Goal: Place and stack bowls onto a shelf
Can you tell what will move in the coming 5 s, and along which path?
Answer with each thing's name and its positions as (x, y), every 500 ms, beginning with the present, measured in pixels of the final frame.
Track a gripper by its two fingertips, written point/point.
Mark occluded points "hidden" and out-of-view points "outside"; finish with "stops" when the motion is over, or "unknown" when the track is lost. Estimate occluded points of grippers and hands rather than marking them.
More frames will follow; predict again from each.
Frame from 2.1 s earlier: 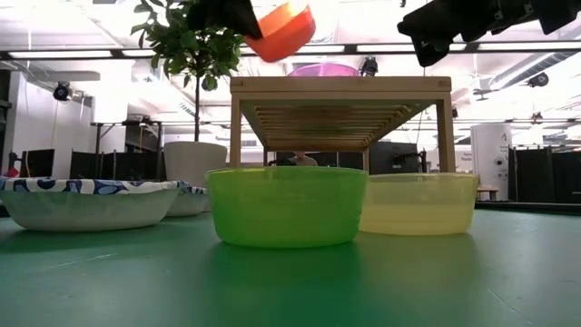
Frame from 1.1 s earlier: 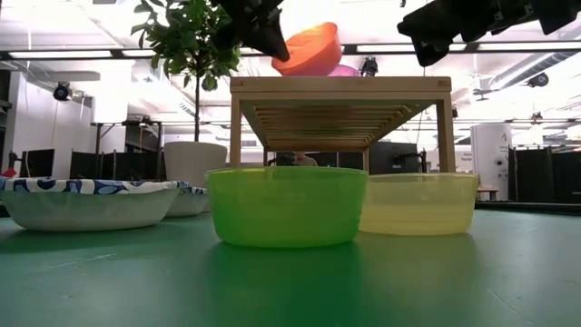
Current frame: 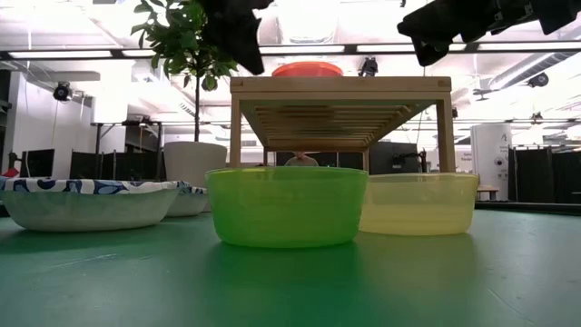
yellow plastic bowl: (416, 203) (416, 203) (416, 203) (416, 203) (416, 203) (416, 203) (414, 203) hidden hidden hidden (320, 43)
robot's left gripper: (256, 72)/(259, 71) (272, 87)/(275, 87) (242, 74)/(243, 72) outside (177, 18)/(173, 13) (172, 23)/(168, 20) (175, 7)/(171, 3) (175, 9)/(171, 5) (175, 9)/(171, 5) (176, 8)/(171, 4) (174, 13)/(170, 9)
robot's right gripper: (397, 25)/(393, 28) (397, 25)/(393, 29) (389, 23)/(387, 27) outside (406, 23)/(402, 29) (402, 116)/(394, 122) (417, 219)/(407, 210) (486, 185)/(486, 185) outside outside (305, 37)/(305, 37)

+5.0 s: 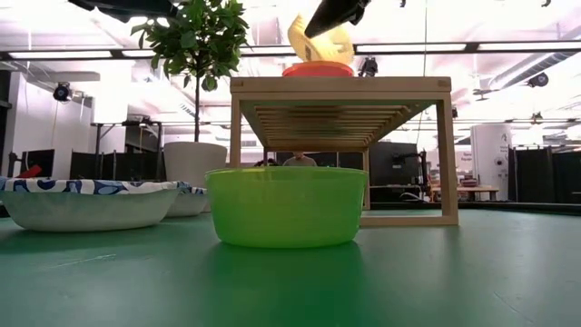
yellow plastic bowl: (320, 43) (320, 54) (319, 66) stops
white paper bowl with blue pattern: (89, 203) (89, 203) (89, 203) (89, 203) (89, 203) (89, 203) (89, 203) (89, 203) (114, 139) (155, 31) (231, 13)
robot's left gripper: (174, 13)/(170, 9) (174, 13)/(170, 9) (174, 12)/(170, 9) (174, 13)/(170, 9) (172, 22)/(168, 18) (148, 77)/(143, 71) (94, 117)/(78, 94) (75, 181)/(52, 181) (50, 199)/(48, 199) outside outside
robot's right gripper: (305, 37)/(305, 37) (304, 40)/(307, 43) (293, 74)/(294, 74) (309, 73)/(309, 73) (329, 15)/(329, 15) outside outside (377, 3)/(377, 3) (384, 22)/(384, 22) (410, 11)/(410, 11) outside

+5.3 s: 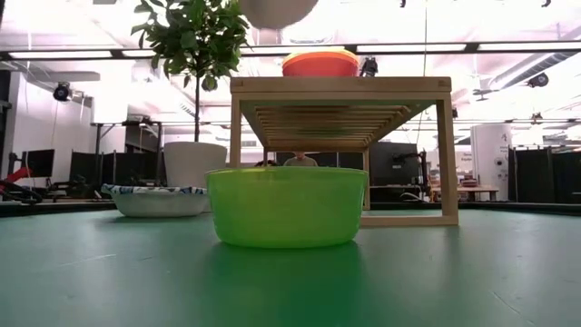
white paper bowl with blue pattern: (277, 2) (291, 36) (305, 71) (307, 79) hidden hidden hidden hidden hidden hidden hidden
robot's left gripper: outside (292, 42)/(292, 42) (304, 60)/(305, 60) (302, 54)/(303, 55) (295, 38)/(296, 38) (294, 65)/(294, 65) (298, 72)/(298, 72) (301, 54)/(301, 54) (290, 87)/(290, 87) (293, 55)/(293, 55) outside
robot's right gripper: outside (427, 12)/(427, 12) (427, 12)/(427, 12) (427, 13)/(427, 13) (427, 12)/(427, 12) (426, 12)/(426, 12) (423, 5)/(423, 5) (423, 5)/(423, 5) (422, 4)/(422, 4) outside outside

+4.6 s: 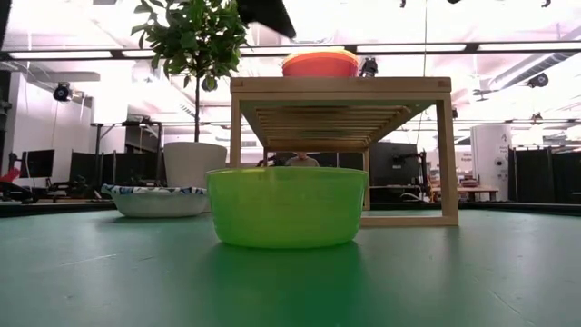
green plastic bowl: (287, 206) (287, 206) (287, 206) (287, 206) (286, 206) (249, 102) hidden hidden hidden (320, 56) (320, 56)
robot's left gripper: (291, 38)/(291, 38) outside outside outside outside stops
robot's right gripper: outside outside outside (276, 23)/(265, 35) (295, 212)/(283, 201) (281, 153)/(281, 153) outside outside (316, 41)/(316, 41) (318, 39)/(318, 42) (340, 13)/(339, 14)

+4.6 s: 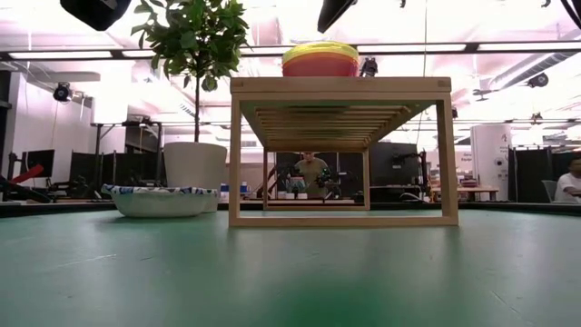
white paper bowl with blue pattern: (160, 201) (160, 201) (160, 201) (160, 201) (160, 201) (162, 157) (166, 85) (239, 10) (284, 25) hidden hidden
robot's left gripper: outside outside (149, 114)/(149, 114) (158, 154)/(155, 153) (158, 193)/(158, 197) (158, 196)/(158, 196) (157, 76)/(157, 76) outside (291, 1)/(291, 1) (307, 47)/(307, 47) (307, 53)/(311, 54)
robot's right gripper: (320, 34)/(320, 37) (350, 13)/(350, 13) (366, 12)/(365, 12) (387, 11)/(386, 11) (388, 12)/(388, 13) stops

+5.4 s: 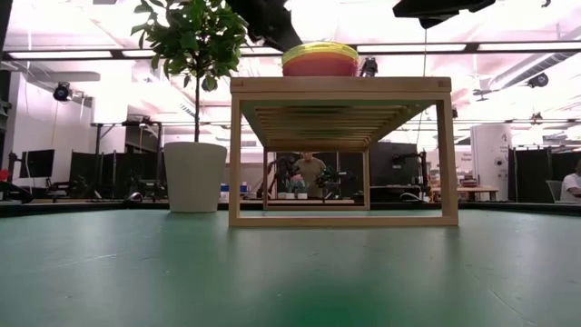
robot's left gripper: (301, 51)/(305, 49) (256, 17)/(255, 15) (164, 5)/(164, 5) (135, 28)/(135, 28) (127, 48)/(127, 48) (130, 65)/(130, 65) (136, 74)/(136, 74) (138, 82)/(138, 82) stops
robot's right gripper: (389, 15)/(388, 16) (404, 6)/(403, 6) outside (448, 13)/(448, 14) (469, 17)/(469, 17) (479, 43)/(478, 43) (455, 78)/(454, 78) (455, 96)/(455, 96) stops

